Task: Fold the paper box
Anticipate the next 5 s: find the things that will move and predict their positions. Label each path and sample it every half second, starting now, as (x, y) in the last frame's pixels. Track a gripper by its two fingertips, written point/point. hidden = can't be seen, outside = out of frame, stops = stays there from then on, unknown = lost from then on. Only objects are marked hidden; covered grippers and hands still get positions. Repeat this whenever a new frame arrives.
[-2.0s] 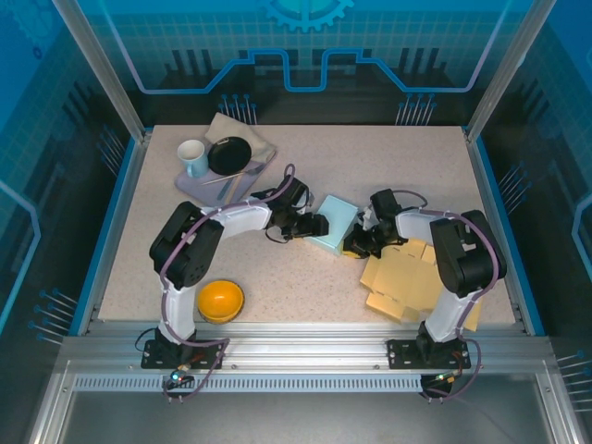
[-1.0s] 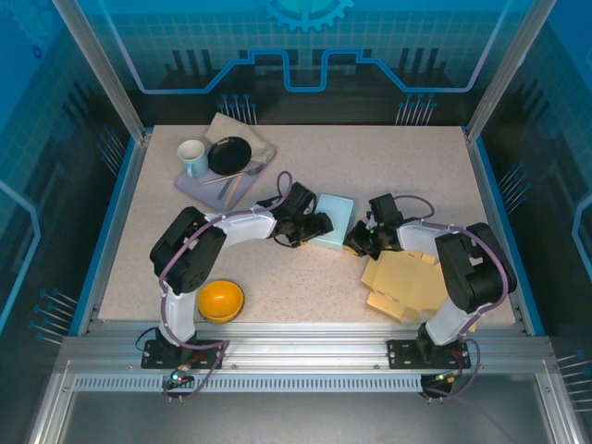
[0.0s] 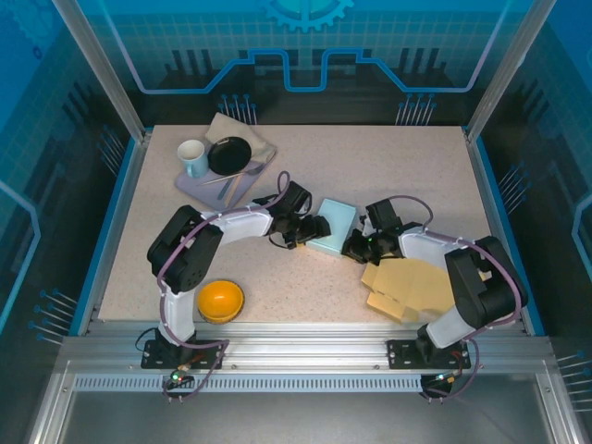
light blue paper box: (332, 227) (331, 229) (329, 231) (328, 232) (329, 233) (330, 232) (331, 229) (333, 229) (341, 229) (373, 228) (408, 230)
yellow cardboard box blank: (421, 281) (421, 281) (421, 281) (421, 281) (421, 281) (421, 280) (421, 279) (422, 282) (423, 285) (438, 285) (474, 290)
robot's left gripper: (306, 244)/(326, 236) (292, 240)/(315, 233) (303, 199)/(325, 195) (311, 210)/(332, 206) (322, 214)/(340, 212) (327, 212)/(340, 210) (334, 210)/(346, 208) (337, 208)/(348, 205) (340, 213)/(351, 209) (342, 217)/(353, 212) (385, 290)/(395, 287)
robot's right gripper: (342, 254)/(344, 255) (357, 235)/(357, 235) (367, 219)/(367, 219) (362, 230)/(362, 230) (360, 230)/(360, 230) (359, 230)/(359, 230) (358, 229)/(358, 229) (359, 228)/(359, 228) (365, 225)/(365, 225) (371, 209)/(371, 209) (332, 194)/(332, 194)

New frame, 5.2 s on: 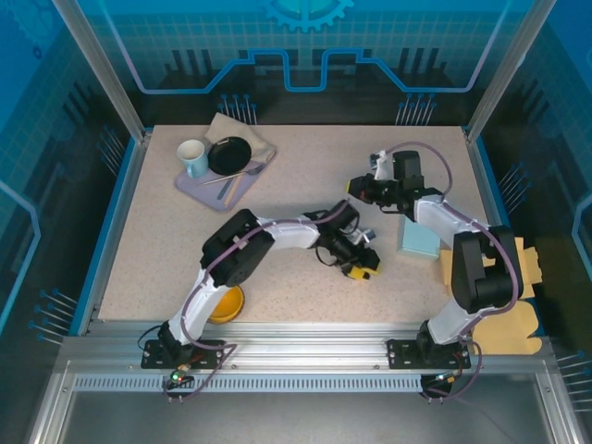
light blue paper box: (421, 231) (416, 230) (410, 229) (399, 228) (378, 228) (358, 228) (353, 227) stops
robot's left gripper: (368, 278)/(378, 274) (341, 239)/(352, 236) (313, 232)/(328, 230) (296, 228)/(312, 225) (306, 221)/(321, 217) (336, 237)/(351, 235) (316, 230)/(331, 226) (319, 211)/(334, 207) (324, 236)/(339, 233) (304, 225)/(320, 222) (330, 200)/(344, 199)
robot's right gripper: (346, 188)/(346, 188) (401, 179)/(403, 180) (437, 220)/(445, 229) (382, 221)/(391, 230) (385, 212)/(396, 219) (367, 214)/(377, 221) (358, 185)/(369, 191) (375, 230)/(386, 240) (364, 202)/(374, 210) (373, 201)/(380, 205) (382, 238)/(382, 238)

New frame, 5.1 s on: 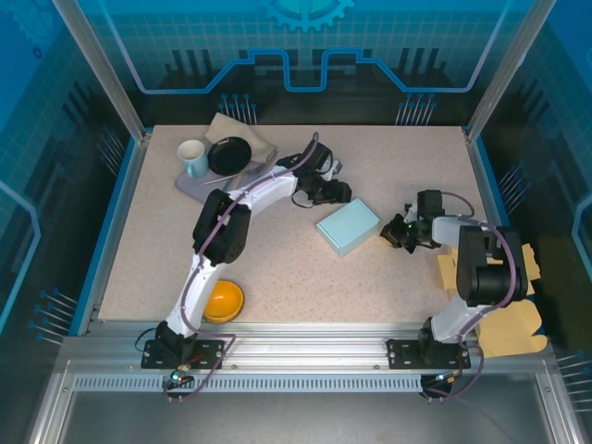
light blue paper box: (349, 227) (350, 227) (351, 227) (352, 228) (353, 233) stops
robot's left gripper: (333, 202)/(348, 201) (352, 203)/(367, 203) (356, 207)/(368, 206) (357, 206)/(367, 205) (350, 212)/(361, 210) (336, 218)/(351, 214) (319, 233)/(335, 229) (329, 250)/(345, 246) (330, 249)/(346, 243) (329, 241)/(345, 235) (303, 222)/(323, 215)
robot's right gripper: (381, 236)/(381, 237) (381, 231)/(381, 231) (379, 230)/(379, 230) (378, 228)/(378, 228) (380, 229)/(380, 229) (387, 233)/(387, 233) (380, 250)/(380, 250) (365, 269)/(365, 269) (360, 266)/(360, 266) (359, 265)/(360, 265) (369, 261)/(377, 263)

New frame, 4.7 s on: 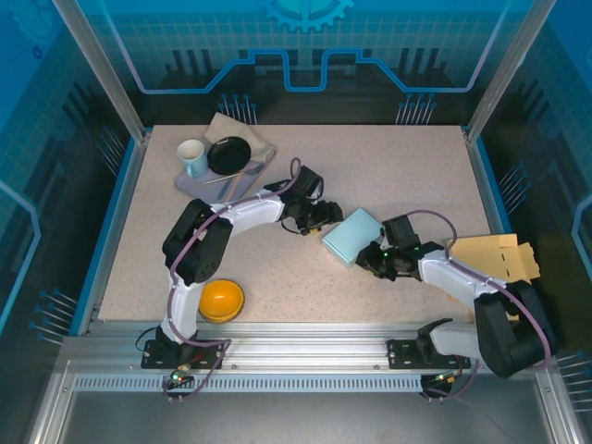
light blue paper box: (353, 238) (353, 238) (347, 214) (348, 190) (349, 166) (350, 161) stops
robot's left gripper: (320, 230)/(339, 222) (295, 217)/(315, 210) (273, 218)/(293, 211) (264, 217)/(284, 209) (264, 217)/(284, 209) (258, 213)/(278, 206) (264, 219)/(285, 213) (264, 222)/(285, 216) stops
robot's right gripper: (358, 262)/(363, 266) (366, 264)/(371, 265) (343, 231)/(354, 231) (347, 212)/(359, 213) (344, 181)/(357, 182) (395, 190)/(410, 194) (460, 225)/(475, 237) (477, 227)/(494, 243) (484, 235)/(490, 243) (483, 226)/(490, 238) (483, 226)/(492, 240)

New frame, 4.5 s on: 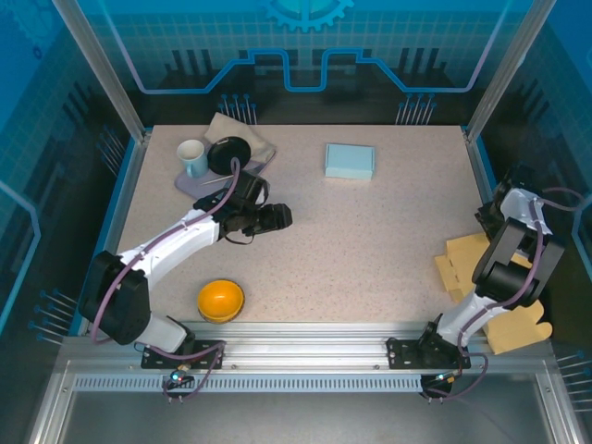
yellow cardboard box blank: (493, 291) (493, 291) (493, 291) (494, 290) (449, 269) (392, 244) (336, 219) (336, 221) (341, 230) (351, 238) (344, 235)
robot's left gripper: (267, 226)/(288, 221) (266, 225)/(287, 220) (268, 227)/(289, 222) (268, 227)/(289, 222) (268, 225)/(289, 221) (260, 207)/(282, 204) (241, 212)/(265, 210) (248, 233)/(270, 232) (275, 241)/(295, 244) (280, 218)/(300, 225) (293, 215)/(311, 225)
robot's right gripper: (483, 226)/(490, 238) (483, 226)/(492, 240) (473, 229)/(483, 241) (478, 239)/(480, 241) (476, 231)/(476, 231) (436, 178)/(436, 178) (357, 170)/(357, 170) (328, 176)/(328, 176) (325, 188)/(325, 188) (330, 198)/(330, 198) (330, 193)/(330, 193)

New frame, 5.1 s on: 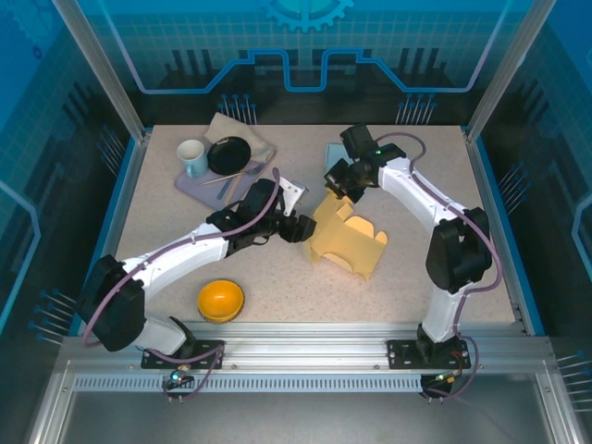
yellow cardboard box blank: (343, 234) (341, 235) (339, 236) (352, 232) (352, 231) (363, 236) (370, 239) stops
robot's left gripper: (295, 214)/(313, 224) (299, 210)/(314, 218) (287, 211)/(307, 221) (261, 233)/(281, 235) (287, 233)/(304, 233) (313, 233)/(329, 235) (323, 236)/(338, 240) (316, 237)/(333, 240) (285, 238)/(304, 241) (295, 242)/(313, 246) (309, 241)/(327, 246)
robot's right gripper: (330, 191)/(330, 191) (332, 191)/(332, 191) (342, 189)/(342, 189) (363, 184)/(363, 184) (373, 183)/(373, 183) (373, 183)/(373, 183) (378, 186)/(378, 186) (383, 189)/(383, 189) (373, 190)/(373, 190) (363, 197)/(363, 197) (363, 199)/(363, 199)

